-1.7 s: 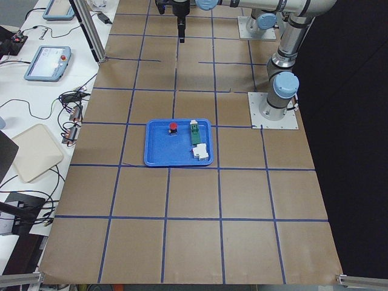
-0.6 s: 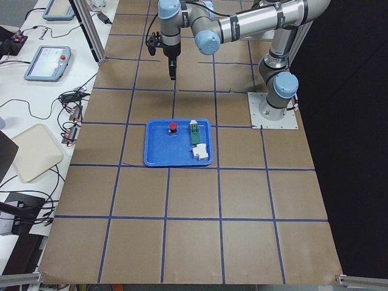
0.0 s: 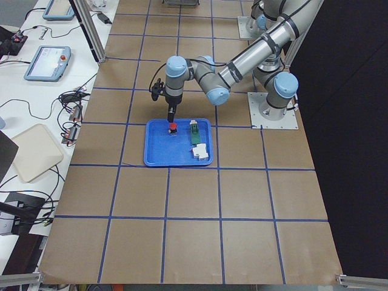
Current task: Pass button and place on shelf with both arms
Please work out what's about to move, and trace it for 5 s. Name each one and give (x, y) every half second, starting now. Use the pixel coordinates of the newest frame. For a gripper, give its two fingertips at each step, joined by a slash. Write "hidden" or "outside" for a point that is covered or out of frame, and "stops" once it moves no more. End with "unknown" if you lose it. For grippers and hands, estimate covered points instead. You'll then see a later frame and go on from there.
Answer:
red push button: (173, 128) (173, 128) (173, 128) (171, 116) (173, 86) (177, 54) (184, 24) hidden hidden hidden hidden
robot's left gripper: (172, 121)/(174, 108) (172, 131)/(175, 118) (172, 130)/(174, 123) (170, 119)/(172, 113) (171, 88)/(173, 82) (176, 53)/(177, 46) (184, 24)/(181, 17) (188, 3)/outside outside outside outside

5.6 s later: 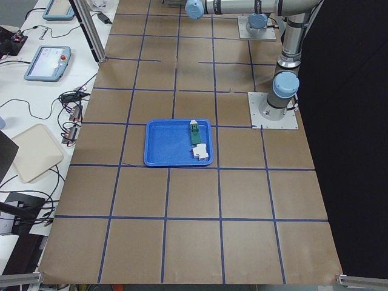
robot's left gripper: outside outside outside outside outside outside outside outside (178, 17)/(167, 3) (182, 28)/(179, 14) (179, 33)/(181, 22)

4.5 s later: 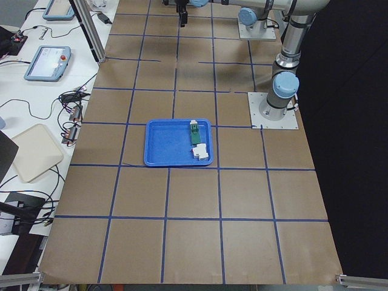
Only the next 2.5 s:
robot's left gripper: (182, 27)/(178, 14) (179, 33)/(181, 21) (177, 35)/(182, 24) (175, 36)/(180, 25) stops

